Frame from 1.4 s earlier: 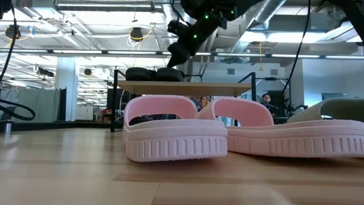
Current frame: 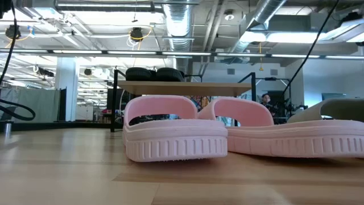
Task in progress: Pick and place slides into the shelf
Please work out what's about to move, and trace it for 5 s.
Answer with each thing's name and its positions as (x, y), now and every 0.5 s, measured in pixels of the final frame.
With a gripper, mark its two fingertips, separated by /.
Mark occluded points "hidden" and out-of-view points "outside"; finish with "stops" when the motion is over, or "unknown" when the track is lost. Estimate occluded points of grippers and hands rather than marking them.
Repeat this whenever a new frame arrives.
pink slide sandal: (173, 129) (173, 129) (173, 129) (173, 129) (173, 129) (173, 129) (173, 129) (173, 129) (173, 129) (169, 128) (160, 128)
robot's left gripper: outside outside outside outside (152, 7)/(148, 8) (180, 22)/(177, 23) (181, 52)/(179, 56) (174, 65)/(169, 73) (168, 84)/(161, 93) (167, 90)/(160, 100) (166, 92)/(160, 101)
robot's right gripper: outside outside outside (279, 33)/(272, 31) (275, 52)/(269, 48) (276, 54)/(270, 50) (280, 54)/(275, 50) (280, 54)/(275, 49) (277, 51)/(273, 47) stops

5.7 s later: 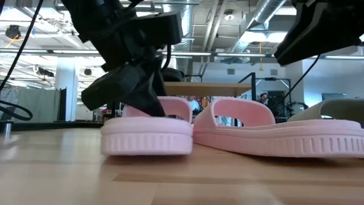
pink slide sandal: (149, 127) (153, 91) (176, 51) (209, 36) (211, 39) (209, 51) (206, 65) (204, 74) (203, 76) (199, 76) (196, 76)
wooden shelf with black metal frame: (184, 100) (184, 100) (184, 100) (184, 100) (184, 100) (184, 100) (184, 100) (184, 100) (184, 100) (179, 100) (176, 100)
black slide sandal: (140, 75) (140, 75) (140, 75) (140, 75) (140, 75) (140, 75) (140, 75) (140, 75) (140, 75) (136, 74) (132, 74)
robot's left gripper: (166, 103)/(161, 115) (165, 90)/(165, 90) (188, 39)/(188, 39) (215, 33)/(215, 33) (211, 37)/(211, 37) (211, 59)/(211, 59) (205, 68)/(205, 68) (201, 75)/(201, 75) (200, 80)/(200, 80) (193, 81)/(193, 81) (190, 78)/(190, 78)
robot's right gripper: (279, 63)/(274, 58) (280, 63)/(275, 59) (281, 63)/(276, 58) (283, 63)/(278, 58) (283, 63)/(278, 58) (288, 69)/(284, 64) (295, 67)/(290, 62) stops

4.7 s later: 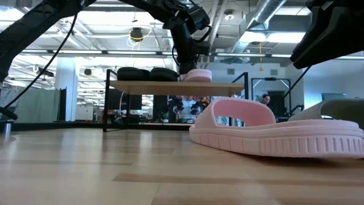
pink slide sandal: (196, 76) (195, 77) (194, 77) (193, 76) (189, 75) stops
robot's left gripper: (191, 79)/(191, 79) (190, 78)/(190, 79) (191, 78)/(191, 79) (191, 78)/(191, 78) (188, 77)/(188, 77) (189, 73)/(188, 75) (188, 72)/(188, 76) (187, 64)/(187, 69) (179, 41)/(180, 45) outside outside
robot's right gripper: (296, 67)/(291, 62) (296, 67)/(291, 62) (296, 67)/(291, 62) (296, 67)/(291, 62) (296, 67)/(291, 62) (296, 67)/(291, 62) (296, 67)/(291, 62) (296, 67)/(291, 62) (295, 67)/(291, 62) (268, 60)/(262, 55) (241, 92)/(234, 87)

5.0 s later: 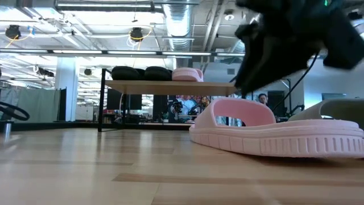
pink slide sandal: (274, 129) (262, 126) (250, 111) (239, 76) (236, 64) (233, 53) (229, 45) (225, 56) (221, 67) stops
robot's right gripper: (241, 92)/(234, 87) (228, 115)/(225, 107) (223, 99)/(223, 98) (219, 56)/(218, 56) (225, 42)/(225, 42) (225, 42)/(225, 42) (224, 40)/(224, 40) (217, 54)/(217, 54) (213, 64)/(213, 64) stops

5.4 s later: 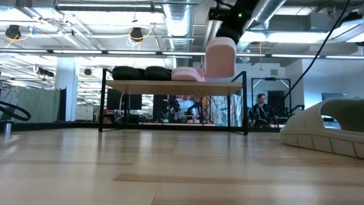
pink slide sandal: (188, 75) (188, 75) (188, 75) (188, 75) (188, 75) (189, 75) (192, 75) (194, 75) stops
pink slide sandal: (220, 58) (219, 58) (217, 58) (217, 56) (214, 57) (216, 57) (223, 57) (227, 57) (227, 61) (226, 71) (224, 70)
wooden shelf with black metal frame: (173, 100) (173, 100) (173, 100) (173, 100) (173, 100) (175, 100) (178, 100) (180, 100) stops
black slide sandal: (129, 73) (129, 73) (129, 73) (129, 73) (129, 73) (130, 73) (133, 73) (134, 73) stops
black slide sandal: (158, 74) (158, 74) (158, 74) (158, 74) (158, 74) (159, 74) (162, 74) (164, 74) stops
robot's right gripper: (217, 55)/(217, 55) (216, 53)/(216, 53) (216, 53)/(216, 53) (217, 52)/(217, 52) (218, 57)/(218, 57) (223, 62)/(223, 62) (228, 58)/(228, 58) (228, 59)/(228, 59) (227, 60)/(227, 60) (223, 72)/(223, 72) (224, 71)/(224, 71)

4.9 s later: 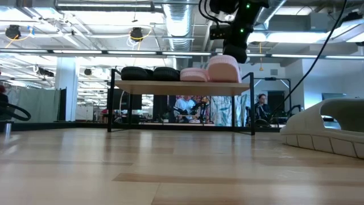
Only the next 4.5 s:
pink slide sandal: (224, 69) (226, 71) (227, 72) (223, 73) (221, 73) stops
robot's right gripper: (224, 71)/(224, 71) (226, 72)/(226, 72) (226, 73)/(226, 73) (221, 72)/(221, 72) (219, 72)/(219, 72) (219, 71)/(219, 71) (219, 72)/(219, 72) (217, 81)/(217, 81) (221, 80)/(221, 77) (222, 80)/(222, 75)

